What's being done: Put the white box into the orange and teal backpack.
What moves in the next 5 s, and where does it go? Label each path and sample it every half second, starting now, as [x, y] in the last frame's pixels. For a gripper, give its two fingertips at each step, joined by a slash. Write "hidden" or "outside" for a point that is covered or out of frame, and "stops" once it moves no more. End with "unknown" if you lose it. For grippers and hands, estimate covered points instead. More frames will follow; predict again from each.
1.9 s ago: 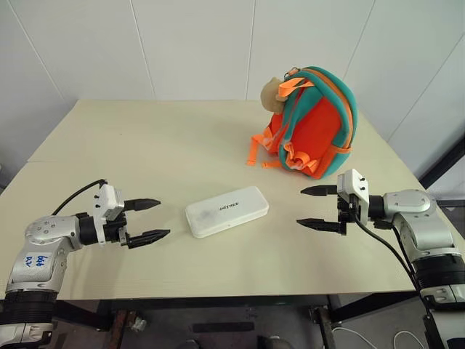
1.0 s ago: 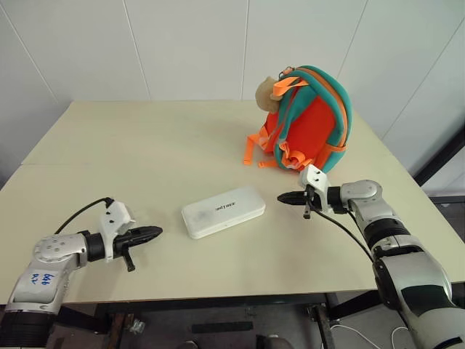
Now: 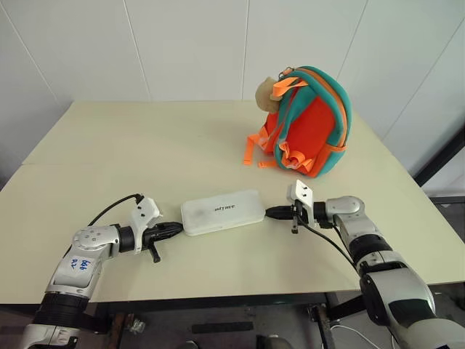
white box: [223, 212] [230, 218] [232, 220] [232, 220] [232, 220] [230, 220] [233, 222] [239, 219] [215, 212] [206, 212] [203, 211]
left gripper: [182, 225]/[183, 228] [187, 226]/[187, 229] [175, 224]/[183, 237] [174, 224]/[182, 238] [193, 222]/[193, 235] [211, 219]/[204, 232] [216, 223]/[208, 234] [221, 224]/[215, 232] [200, 220]/[196, 228] [194, 224]/[190, 232] [192, 222]/[188, 230]
right gripper: [265, 211]/[265, 213] [272, 225]/[272, 227] [287, 222]/[285, 238] [288, 218]/[286, 244] [280, 217]/[277, 244] [270, 215]/[267, 244] [275, 221]/[273, 249] [285, 218]/[280, 245] [323, 170]/[305, 191] [369, 119]/[341, 136] [336, 129]/[320, 143]

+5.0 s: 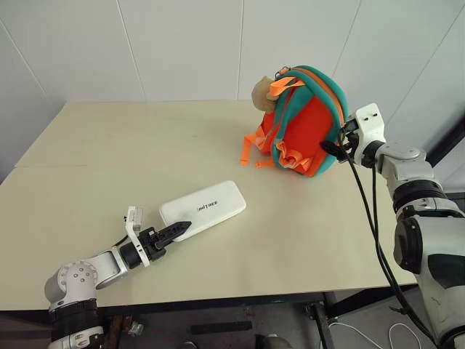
white box: [203, 211] [203, 211] [207, 208] [209, 207] [209, 207] [201, 207] [192, 207] [175, 201] [154, 189] [136, 181] [167, 190]
orange and teal backpack: [304, 122] [299, 127] [321, 144] [336, 154] [337, 154] [336, 152] [334, 150] [317, 155] [285, 169] [262, 180] [264, 182]
tan plush keychain: [266, 95] [262, 101] [279, 113] [290, 119] [291, 121] [291, 118] [291, 115] [277, 127] [253, 165] [242, 196] [246, 196]
left gripper: [192, 222]/[188, 230] [192, 223]/[188, 231] [196, 220]/[192, 228] [199, 219]/[195, 226] [200, 218]/[195, 225] [192, 219]/[188, 227] [183, 221]/[180, 228] [167, 217]/[162, 223] [144, 212]/[135, 213] [124, 210]/[110, 205] [147, 219]/[134, 209]
right gripper: [336, 129]/[320, 143] [332, 146]/[325, 148] [357, 163]/[347, 169] [375, 174]/[358, 189] [381, 191]/[363, 212] [346, 169]/[328, 185] [311, 147]/[294, 157] [288, 152]/[275, 160] [279, 177]/[269, 188] [274, 196]/[267, 207] [267, 198]/[259, 209]

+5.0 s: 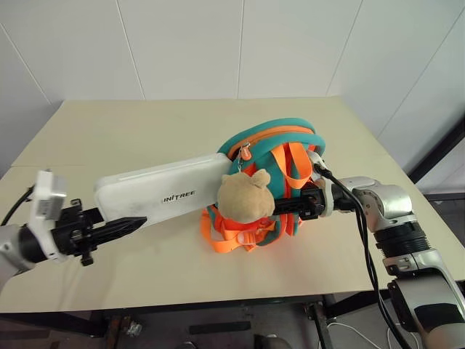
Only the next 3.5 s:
white box: [167, 190] [231, 172] hidden hidden hidden hidden hidden hidden
orange and teal backpack: [264, 182] [264, 182] [264, 182] [261, 184] [258, 185] [257, 185] [255, 187] [253, 189]
tan plush keychain: [246, 196] [231, 193] [219, 188] [204, 188] [193, 183] [189, 165] [167, 188] [176, 219]
left gripper: [147, 219]/[134, 209] [206, 190]/[203, 174] [246, 185]/[244, 172] [205, 203]/[203, 173] [196, 210]/[189, 169] [197, 189]/[183, 161] [171, 205]/[164, 188] [179, 233]/[174, 219]
right gripper: [267, 198]/[259, 209] [262, 201]/[255, 212] [256, 201]/[248, 212] [255, 201]/[247, 212] [254, 201]/[247, 212] [254, 201]/[247, 212] [254, 204]/[246, 215] [253, 206]/[246, 216]

